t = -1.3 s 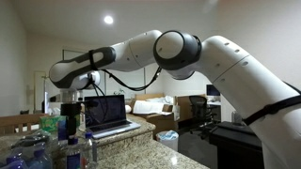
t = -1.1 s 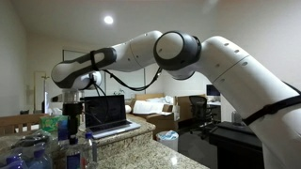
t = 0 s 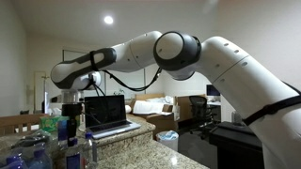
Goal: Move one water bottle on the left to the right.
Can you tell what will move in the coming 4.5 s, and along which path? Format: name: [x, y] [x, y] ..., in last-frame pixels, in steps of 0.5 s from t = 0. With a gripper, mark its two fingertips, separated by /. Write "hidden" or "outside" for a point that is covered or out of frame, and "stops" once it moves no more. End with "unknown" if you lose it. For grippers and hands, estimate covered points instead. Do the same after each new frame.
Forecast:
water bottle with blue cap: [73, 160] [75, 163] [91, 162] [113, 156] [131, 149] [142, 147] [153, 145] stops
gripper: [71, 144]/[71, 146] [70, 148]/[71, 150] [85, 149]/[86, 150] [111, 142]/[112, 144] [128, 133]/[128, 135] [145, 133]/[145, 134] [152, 131]/[152, 133] [146, 128]/[147, 133] [139, 126]/[140, 133] [137, 126]/[138, 133]

